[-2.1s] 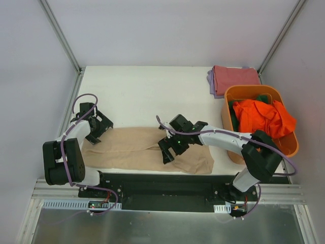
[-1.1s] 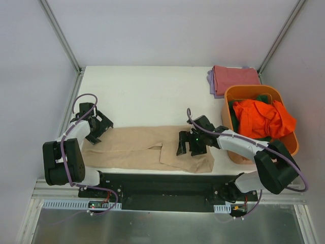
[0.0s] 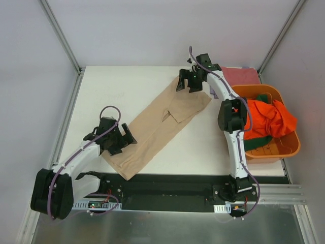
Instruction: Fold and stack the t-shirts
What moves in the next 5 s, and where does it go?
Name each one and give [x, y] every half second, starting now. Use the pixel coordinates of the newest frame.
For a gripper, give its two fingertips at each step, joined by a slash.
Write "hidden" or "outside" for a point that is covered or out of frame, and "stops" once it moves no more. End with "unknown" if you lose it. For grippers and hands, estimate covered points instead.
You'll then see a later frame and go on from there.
tan t-shirt: [155, 128] [155, 128] [157, 123] [162, 114] [165, 114] [165, 114] [165, 114] [164, 117] [164, 119] [163, 115] [163, 108]
robot's left gripper: [122, 150]/[136, 141] [125, 144]/[141, 138] [137, 153]/[153, 151] [169, 147]/[184, 147] [143, 150]/[158, 152] [143, 156]/[153, 157] [147, 160]/[148, 160] [142, 164]/[143, 164] [142, 167]/[142, 167] [144, 141]/[145, 141] [146, 110]/[147, 110]
robot's right gripper: [177, 91]/[189, 92] [171, 116]/[186, 117] [167, 114]/[181, 115] [169, 92]/[181, 93] [185, 117]/[200, 117] [176, 153]/[191, 151] [184, 160]/[187, 159] [188, 161]/[188, 161] [185, 166]/[185, 166] [181, 140]/[181, 140] [178, 109]/[178, 109]

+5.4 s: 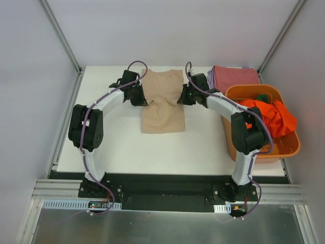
tan t-shirt: [163, 102] [163, 102] [163, 102] [162, 101] [162, 104] [162, 108] [162, 112] [162, 114] [162, 113] [160, 115] [155, 119]
robot's left gripper: [147, 104]/[148, 104] [142, 106]/[151, 103] [138, 108]/[152, 103] [145, 104]/[158, 99] [142, 111]/[155, 106] [129, 115]/[145, 110] [127, 152]/[140, 145] [133, 149]/[141, 144] [138, 144]/[139, 143] [138, 143]/[139, 143] [133, 143]/[133, 143]
robot's right gripper: [178, 102]/[178, 102] [174, 101]/[185, 103] [174, 107]/[186, 108] [165, 102]/[177, 103] [166, 112]/[178, 113] [170, 119]/[184, 112] [169, 165]/[171, 149] [172, 162]/[175, 146] [173, 159]/[175, 144] [175, 154]/[176, 148] [172, 158]/[172, 158]

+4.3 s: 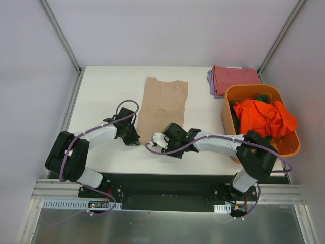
tan t-shirt: [162, 113] [157, 117] [152, 121] [150, 123] [149, 123] [148, 124] [146, 133] [148, 131] [154, 125] [156, 124] [156, 124]
robot's left gripper: [138, 143]/[139, 143] [136, 144]/[137, 144] [125, 140]/[125, 140] [122, 145]/[122, 145] [121, 145]/[122, 145] [119, 146]/[120, 146] [113, 139]/[114, 139] [122, 119]/[122, 118] [137, 103]/[138, 102] [134, 96]/[149, 90] [151, 99]/[164, 94]
robot's right gripper: [174, 154]/[175, 147] [175, 153]/[175, 153] [162, 165]/[162, 165] [148, 172]/[150, 158] [150, 168]/[151, 156] [152, 160]/[152, 160] [143, 166]/[143, 166] [157, 139]/[157, 139] [171, 121]/[171, 121] [176, 109]/[189, 104] [163, 116]/[172, 114]

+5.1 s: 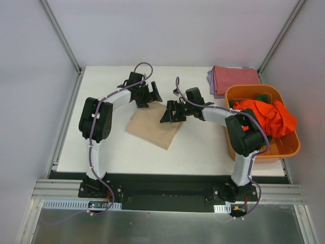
tan t-shirt: [156, 124] [158, 135] [158, 135] [158, 135] [159, 135] [160, 134] [158, 133] [165, 120] [182, 95] [199, 80] [212, 72]
robot's left gripper: [148, 105]/[161, 100] [138, 125]/[151, 119] [122, 120]/[137, 112] [126, 141]/[139, 135] [138, 140]/[138, 139] [139, 138]/[139, 138] [138, 137]/[139, 136] [131, 135]/[144, 126] [125, 136]/[139, 127] [121, 135]/[135, 126] [120, 133]/[134, 124]
robot's right gripper: [161, 121]/[170, 121] [168, 127]/[179, 125] [177, 110]/[191, 108] [172, 126]/[185, 123] [168, 130]/[182, 127] [168, 131]/[180, 128] [169, 129]/[170, 129] [176, 116]/[178, 115] [192, 87]/[193, 86] [206, 70]/[207, 69] [217, 62]/[218, 61]

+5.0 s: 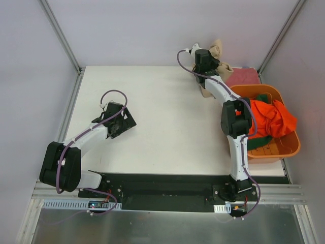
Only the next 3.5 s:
tan t-shirt: [213, 71] [222, 64] [228, 62] [232, 65] [238, 72] stops
robot's left gripper: [120, 133]/[134, 124] [119, 132]/[134, 124] [119, 132]/[134, 124] [119, 133]/[134, 125] [119, 130]/[134, 123] [118, 128]/[133, 120] [114, 127]/[129, 119] [113, 129]/[128, 121]
robot's right gripper: [217, 62]/[219, 61] [227, 55]/[228, 54] [234, 53]/[236, 52] [240, 58]/[242, 57] [240, 65]/[256, 61] [239, 63]/[257, 61] [206, 92]/[224, 90] [198, 114]/[214, 115]

